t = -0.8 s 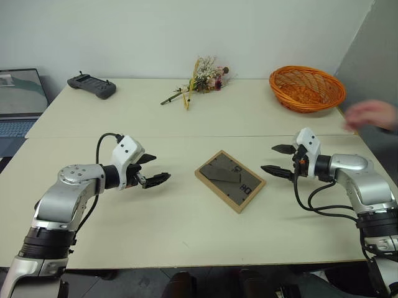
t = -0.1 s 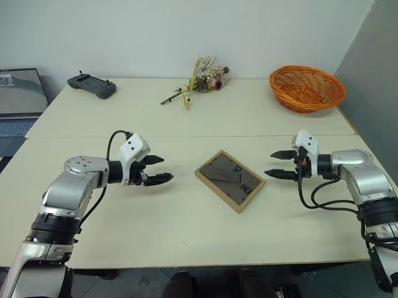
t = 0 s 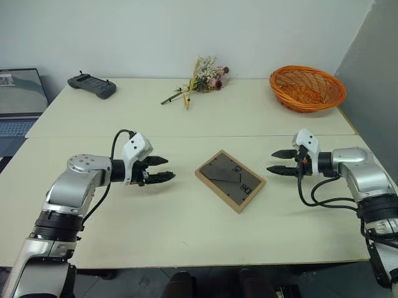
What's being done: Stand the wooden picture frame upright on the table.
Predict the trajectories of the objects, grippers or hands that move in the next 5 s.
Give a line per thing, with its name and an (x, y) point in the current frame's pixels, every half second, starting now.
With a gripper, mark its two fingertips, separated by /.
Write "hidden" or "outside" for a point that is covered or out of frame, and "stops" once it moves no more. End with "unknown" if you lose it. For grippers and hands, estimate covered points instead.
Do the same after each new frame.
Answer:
wooden picture frame: (230, 181) (230, 181) (222, 185) (214, 190) (213, 190) (206, 186) (202, 184) (205, 168) (206, 159) (207, 151) (206, 149)
left gripper: (168, 161)/(175, 175) (185, 180)/(186, 182) (190, 177)/(190, 178) (189, 177)/(190, 178) (181, 188)/(183, 188) (193, 193)/(196, 191) (195, 194)/(199, 191) (197, 182)/(201, 179) (199, 174)/(203, 171) (200, 168)/(204, 164) (200, 165)/(204, 161)
right gripper: (271, 155)/(267, 168) (257, 169)/(257, 171) (248, 179)/(248, 181) (243, 183)/(243, 185) (243, 184)/(243, 186) (229, 185)/(229, 187) (231, 185)/(231, 187) (241, 158)/(239, 164) (237, 146)/(232, 157) (229, 141)/(221, 156) (243, 134)/(236, 153)

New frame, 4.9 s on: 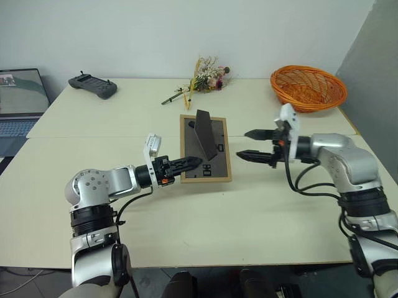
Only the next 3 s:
wooden picture frame: (205, 148) (210, 153) (215, 158) (219, 157) (218, 137) (216, 117) (217, 134)
left gripper: (199, 165)/(203, 160) (203, 168)/(207, 164) (207, 172)/(211, 168) (205, 172)/(211, 170) (183, 161)/(196, 165) (162, 149)/(182, 160) (172, 156)/(191, 170)
right gripper: (244, 134)/(236, 153) (237, 134)/(234, 152) (230, 134)/(232, 150) (226, 138)/(229, 147) (223, 140)/(222, 147) (220, 142)/(215, 147) (222, 153)/(215, 162)

